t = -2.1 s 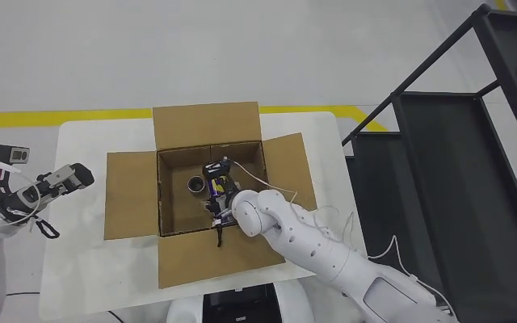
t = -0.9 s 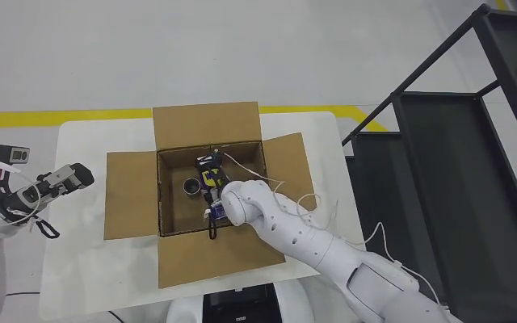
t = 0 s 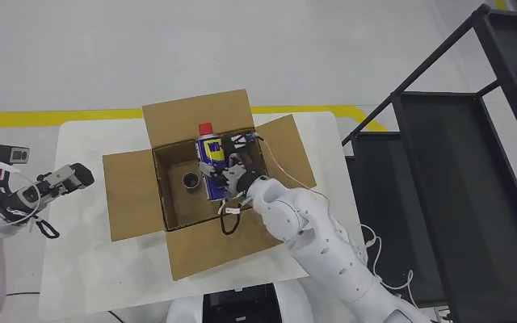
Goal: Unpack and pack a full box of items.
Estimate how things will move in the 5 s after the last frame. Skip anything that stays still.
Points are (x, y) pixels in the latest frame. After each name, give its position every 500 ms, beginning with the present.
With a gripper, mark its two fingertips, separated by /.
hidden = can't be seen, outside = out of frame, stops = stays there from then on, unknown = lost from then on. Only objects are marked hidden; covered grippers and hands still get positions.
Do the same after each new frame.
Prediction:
WD-40 spray can: (212, 163) (215, 154) (232, 160) (237, 160) (239, 157) (247, 158) (282, 171) (324, 183) (352, 199) (346, 203) (343, 203)
robot's right gripper: (200, 165)/(222, 157) (204, 158)/(225, 147) (217, 167)/(240, 149) (223, 175)/(245, 156) (223, 175)/(245, 156) (231, 165)/(256, 147) (266, 186)/(289, 165) (310, 190)/(336, 175) (337, 205)/(366, 196) (332, 207)/(360, 198) (327, 207)/(354, 200)

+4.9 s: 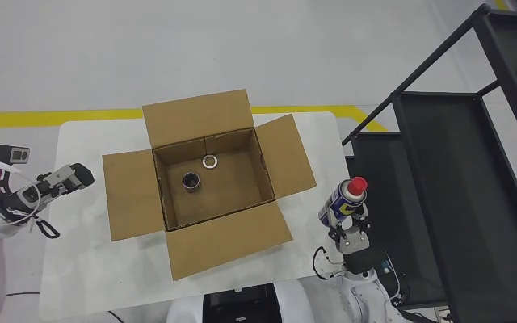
WD-40 spray can: (343, 203) (340, 206) (331, 203) (331, 197) (328, 194) (326, 192) stops
robot's right gripper: (329, 206)/(355, 198) (328, 207)/(354, 205) (320, 202)/(344, 201) (318, 194)/(342, 195) (315, 191)/(338, 193) (314, 190)/(337, 192) (315, 189)/(338, 191) (315, 189)/(338, 191) (314, 192)/(337, 193) (309, 190)/(332, 191) (311, 190)/(333, 191)

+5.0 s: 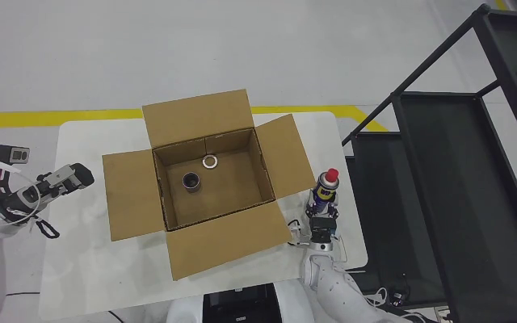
robot's right gripper: (311, 190)/(333, 191) (310, 191)/(333, 193) (311, 194)/(334, 195) (309, 186)/(331, 188) (309, 190)/(331, 192) (308, 194)/(330, 195) (301, 197)/(340, 201) (301, 199)/(345, 204) (299, 225)/(344, 222) (303, 241)/(344, 221) (308, 243)/(344, 220)

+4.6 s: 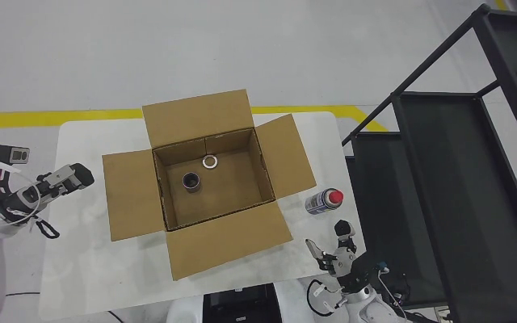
robot's right gripper: (305, 243)/(342, 220) (308, 243)/(344, 220) (308, 243)/(344, 220) (292, 239)/(328, 213) (258, 219)/(295, 191) (220, 217)/(252, 184) (197, 222)/(225, 183) (198, 221)/(226, 182) (196, 214)/(222, 177) (182, 205)/(208, 173) (176, 205)/(202, 170)

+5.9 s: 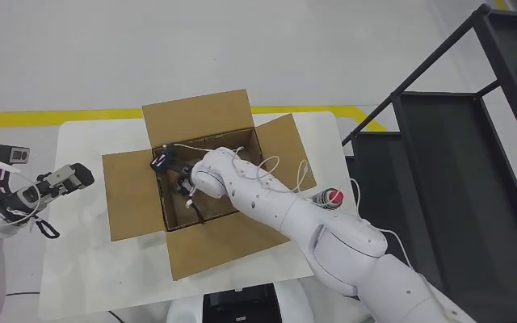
dark metal cylinder: hidden hidden (205, 170) (235, 194) (275, 215) (286, 226) (289, 234) (293, 242) (296, 241) (297, 238) (299, 236)
robot's right gripper: (179, 189)/(189, 176) (175, 174)/(187, 161) (193, 178)/(206, 162) (233, 202)/(246, 186) (274, 223)/(285, 207) (303, 225)/(315, 212) (291, 252)/(302, 236) (286, 251)/(297, 238) (289, 245)/(300, 233) (291, 241)/(302, 230) (288, 242)/(303, 228)

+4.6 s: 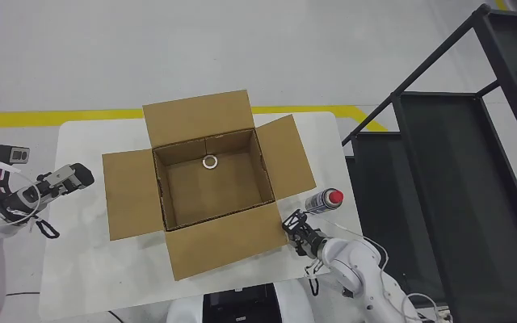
robot's right gripper: (290, 241)/(301, 230) (285, 245)/(306, 225) (282, 243)/(315, 208) (276, 236)/(308, 192) (258, 230)/(285, 177) (214, 217)/(239, 168) (188, 202)/(221, 170) (184, 190)/(224, 169) (184, 190)/(224, 169) (186, 188)/(228, 174) (204, 170)/(227, 165)

